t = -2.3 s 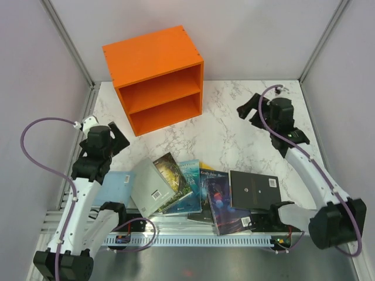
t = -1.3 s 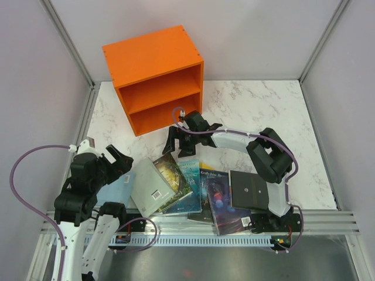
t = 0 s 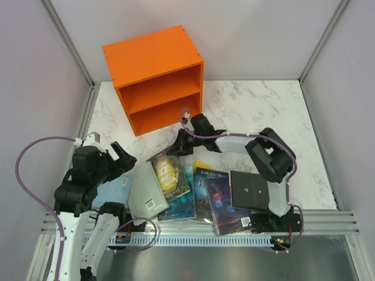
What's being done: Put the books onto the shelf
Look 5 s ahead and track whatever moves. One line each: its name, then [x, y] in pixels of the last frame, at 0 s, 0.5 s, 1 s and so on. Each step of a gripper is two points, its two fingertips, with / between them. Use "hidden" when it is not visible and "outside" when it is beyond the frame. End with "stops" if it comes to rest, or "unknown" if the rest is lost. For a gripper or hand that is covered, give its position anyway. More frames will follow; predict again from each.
dark green and gold book: [168, 175] [177, 152] [179, 139] [177, 136] [175, 119] [151, 72] [132, 56] [127, 56] [128, 60] stops
robot's left gripper: [117, 168]/[135, 158] [138, 151]/[152, 146] [153, 143]/[161, 140] [167, 142]/[167, 141] [167, 125]/[167, 125] [144, 75]/[145, 74] [117, 51]/[117, 50] [119, 59]/[119, 58] [109, 66]/[118, 53] [94, 86]/[108, 71] [104, 129]/[119, 114]
robot's right gripper: [169, 154]/[170, 154] [188, 121]/[189, 121] [186, 115]/[186, 116] [184, 112]/[184, 113] [190, 100]/[190, 102] [212, 105]/[213, 115] [212, 113]/[215, 123] [212, 120]/[215, 130] [212, 120]/[215, 130] [208, 127]/[213, 136] [161, 163]/[170, 166]

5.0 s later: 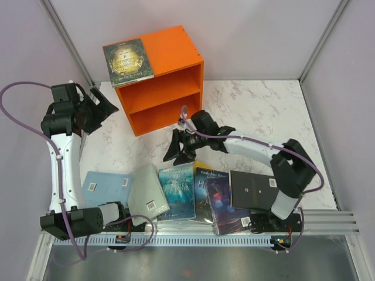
pale grey-green book: [146, 194] [146, 194] [146, 194] [144, 196] [150, 191] [163, 167] [175, 140] [170, 128] [166, 115] [156, 87] [141, 55]
robot's left gripper: [101, 123]/[117, 109] [107, 143]/[122, 130] [109, 148]/[124, 135] [110, 149]/[126, 136] [111, 149]/[127, 136] [113, 149]/[128, 136] [127, 128]/[141, 119] [142, 131]/[152, 126] [151, 122]/[151, 122] [145, 97]/[146, 96] [124, 56]/[124, 54]
robot's right gripper: [165, 159]/[174, 163] [147, 160]/[157, 161] [150, 164]/[160, 164] [145, 175]/[150, 175] [150, 171]/[151, 172] [182, 137]/[183, 138] [191, 117]/[192, 119] [187, 96]/[187, 98] [186, 94]/[186, 96] [189, 76]/[187, 88] [210, 81]/[207, 94]

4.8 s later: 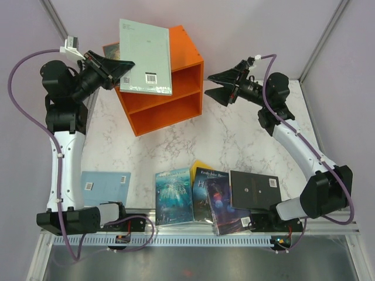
pale grey-green book: [145, 57] [131, 50] [126, 51] [126, 57] stops
teal ocean book: [174, 197] [174, 197] [174, 197] [174, 197] [174, 197] [174, 197] [174, 197] [174, 197] [172, 199] [173, 200] [176, 205]
dark blue Wuthering Heights book: [211, 197] [211, 197] [211, 197] [211, 197] [211, 197] [211, 197] [211, 197] [211, 197] [211, 198] [213, 199] [219, 200]
robot's left gripper: [132, 64]/[132, 62] [115, 48]/[115, 46] [115, 55]/[116, 53] [113, 65]/[115, 52] [99, 66]/[104, 50] [87, 104]/[98, 86] [106, 163]/[117, 148] [137, 182]/[147, 169] [151, 188]/[164, 178] [155, 190]/[167, 179] [164, 189]/[173, 180]
robot's right gripper: [208, 78]/[206, 91] [210, 86]/[208, 99] [210, 89]/[208, 102] [210, 91]/[208, 103] [210, 93]/[209, 105] [183, 106]/[190, 113] [164, 154]/[176, 156] [186, 161]/[199, 162] [182, 168]/[194, 169] [176, 175]/[188, 175] [175, 181]/[183, 182]

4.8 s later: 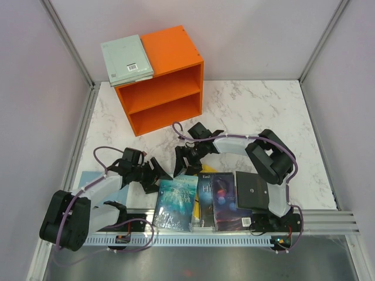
teal ocean book: [176, 203] [175, 210] [176, 210] [173, 194] [172, 182] [186, 171] [185, 162] [183, 142] [155, 83] [125, 36] [123, 44]
robot's left gripper: [162, 189]/[172, 179] [165, 188]/[173, 179] [161, 183]/[170, 173] [161, 166]/[171, 162] [170, 163]/[176, 164] [170, 166]/[172, 168] [173, 167]/[173, 167] [171, 157]/[172, 155] [149, 78]/[150, 76] [121, 49]/[122, 45] [118, 54]/[119, 49]
robot's right gripper: [175, 177]/[185, 178] [176, 191]/[180, 192] [179, 198]/[182, 198] [175, 175]/[178, 175] [180, 165]/[182, 166] [190, 147]/[191, 148] [184, 138]/[185, 139] [205, 114]/[210, 122] [231, 118]/[235, 127] [230, 124]/[234, 131] [231, 125]/[234, 131]

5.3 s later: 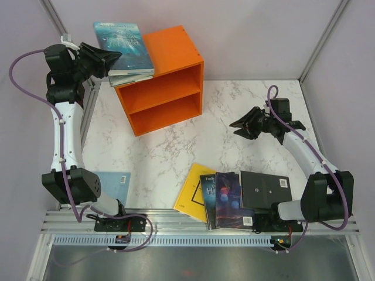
dark blue Wuthering Heights book: [221, 200] [221, 200] [221, 200] [221, 200] [221, 200] [221, 200] [221, 199] [214, 194] [208, 188] [200, 180] [189, 144]
robot's left gripper: [119, 58]/[120, 53] [112, 65]/[116, 50] [99, 67]/[111, 51] [84, 74]/[99, 57] [156, 137]/[172, 132] [188, 174]/[199, 169] [196, 179]/[207, 174] [206, 181]/[213, 177] [209, 181]/[210, 180] [186, 160]/[188, 159] [168, 126]/[170, 125]
robot's right gripper: [231, 125]/[234, 132] [231, 127]/[235, 133] [231, 131]/[235, 136] [223, 127]/[228, 131] [226, 142]/[233, 145] [227, 150]/[234, 153] [229, 150]/[236, 153] [233, 151]/[240, 155] [236, 150]/[243, 154] [226, 131]/[232, 136] [199, 118]/[202, 124]

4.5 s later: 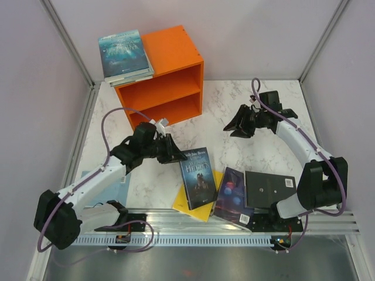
dark blue Wuthering Heights book: [198, 179] [189, 141] [182, 132] [185, 122] [191, 122] [193, 126] [193, 123] [194, 120] [195, 116] [191, 114] [183, 101]
robot's left gripper: [184, 158]/[186, 157] [168, 125]/[169, 124] [161, 117]/[163, 115] [164, 106]/[165, 104] [165, 105]/[166, 104] [165, 104]/[165, 103] [167, 101]/[167, 99] [168, 94]/[168, 93] [168, 93]/[169, 91] [173, 82]/[174, 81] [131, 75]/[133, 63]
robot's right gripper: [225, 130]/[231, 135] [199, 117]/[202, 123] [199, 117]/[201, 123] [194, 121]/[194, 127] [208, 101]/[207, 107] [213, 99]/[210, 107] [217, 92]/[210, 101] [214, 96]/[206, 104] [218, 93]/[209, 100] [199, 115]/[197, 117] [192, 101]/[191, 102]

